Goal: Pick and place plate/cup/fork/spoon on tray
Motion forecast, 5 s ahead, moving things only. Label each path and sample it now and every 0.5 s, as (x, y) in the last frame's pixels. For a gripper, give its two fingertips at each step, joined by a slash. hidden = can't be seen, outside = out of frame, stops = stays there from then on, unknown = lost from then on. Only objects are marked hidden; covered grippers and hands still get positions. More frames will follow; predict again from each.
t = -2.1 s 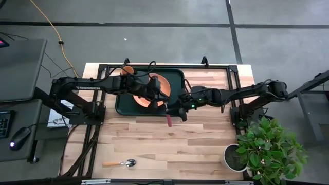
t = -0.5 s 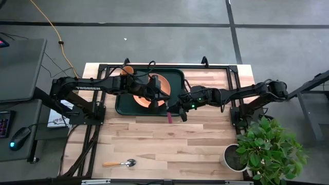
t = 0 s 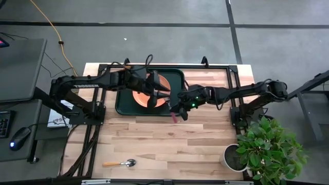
pink-handled fork: (171, 110) (181, 104) (189, 101) (179, 94) (175, 93) (173, 92) (170, 91) (172, 92) (175, 93) (178, 93) (178, 92)
robot's left gripper: (170, 92)/(170, 96) (162, 83)/(162, 90) (154, 85)/(153, 91) (153, 86)/(151, 91) (130, 74)/(127, 80) (123, 72)/(119, 79) stops
robot's right gripper: (170, 110)/(170, 110) (181, 105)/(181, 105) (188, 102)/(188, 102) (178, 92)/(178, 92) (172, 92)/(172, 92) (174, 89)/(175, 89) (171, 91)/(171, 91) (170, 91)/(170, 91) (174, 93)/(174, 93) (178, 95)/(178, 95) (176, 93)/(179, 94)

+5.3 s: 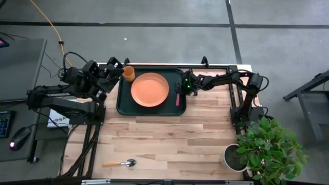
robot's left gripper: (123, 71)/(119, 78) (123, 71)/(119, 78) (132, 75)/(128, 82) (137, 75)/(135, 82) (141, 79)/(139, 86) (135, 124)/(133, 129) (118, 157)/(116, 163) (125, 164)/(124, 169) (124, 161)/(124, 166) (124, 161)/(123, 166) (123, 159)/(123, 160)
robot's right gripper: (176, 93)/(180, 94) (178, 88)/(181, 88) (187, 89)/(189, 85) (189, 82)/(191, 78) (189, 85)/(190, 80) (189, 86)/(190, 82) (189, 89)/(190, 84) (189, 91)/(191, 86) stops

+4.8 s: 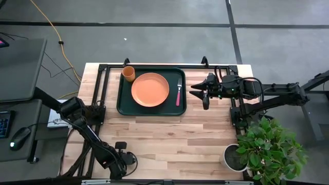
orange-handled spoon: hidden hidden (150, 106) (162, 97) (166, 97) (176, 89) (182, 76) (170, 67) (165, 66) (165, 68) (163, 73)
robot's left gripper: (123, 162)/(123, 163) (129, 147)/(129, 148) (157, 96)/(157, 96) (161, 93)/(161, 93) (170, 95)/(170, 95) (169, 91)/(169, 92) (160, 75)/(163, 84) (159, 69)/(166, 80) (157, 65)/(164, 74) (162, 70)/(162, 71) (156, 74)/(156, 74)
robot's right gripper: (190, 92)/(191, 87) (190, 92)/(191, 87) (181, 86)/(182, 85) (170, 89)/(171, 86) (169, 89)/(169, 86) (173, 86)/(173, 86) (184, 68)/(185, 68) (169, 57)/(169, 57) (167, 58)/(167, 58) (168, 57)/(168, 57) (179, 60)/(184, 58)

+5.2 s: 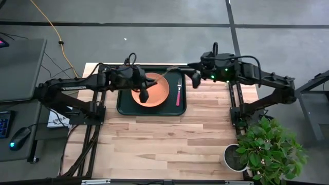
orange-handled spoon: (163, 76) (160, 81) (159, 81) (159, 81) (186, 87) (180, 92) (174, 95) (173, 94) (173, 93) stops
robot's left gripper: (157, 82)/(157, 82) (159, 90)/(159, 90) (158, 92)/(158, 92) (158, 90)/(158, 90) (153, 75)/(154, 82) (143, 68)/(144, 77) stops
robot's right gripper: (183, 70)/(188, 65) (166, 75)/(170, 68) (159, 72)/(161, 67) (163, 69)/(163, 69) (187, 75)/(187, 75) (181, 98)/(181, 98) (175, 85)/(175, 85) (174, 86)/(174, 86) (174, 84)/(174, 84) stops

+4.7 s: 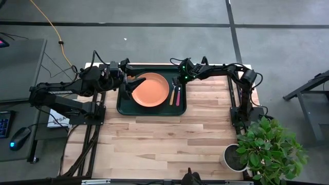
robot's left gripper: (145, 70)/(146, 78) (145, 70)/(146, 78) (145, 70)/(146, 78) (145, 70)/(146, 78) (145, 70)/(146, 78) (145, 70)/(146, 78) (147, 71)/(148, 79) (148, 72)/(149, 80) (148, 72)/(149, 80) (146, 72)/(147, 81) (136, 70)/(137, 79)
robot's right gripper: (175, 83)/(175, 83) (176, 83)/(177, 82) (175, 83)/(177, 83) (175, 82)/(177, 82) (176, 74)/(178, 73) (188, 81)/(188, 81) (185, 77)/(185, 77) (183, 78)/(183, 78) (180, 80)/(180, 80) (184, 74)/(184, 74) (192, 82)/(192, 82)

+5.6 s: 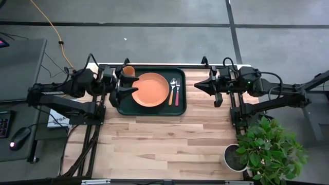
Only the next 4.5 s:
robot's left gripper: (139, 79)/(138, 88) (136, 101)/(136, 102) (126, 105)/(126, 105) (122, 108)/(122, 108) (125, 107)/(125, 107) (127, 108)/(127, 108) stops
robot's right gripper: (195, 85)/(195, 85) (195, 85)/(195, 85) (194, 87)/(194, 87) (194, 88)/(194, 88) (194, 88)/(194, 88) (200, 96)/(200, 96) (210, 107)/(210, 107) (211, 111)/(211, 111) (207, 113)/(207, 113) (207, 113)/(207, 113)

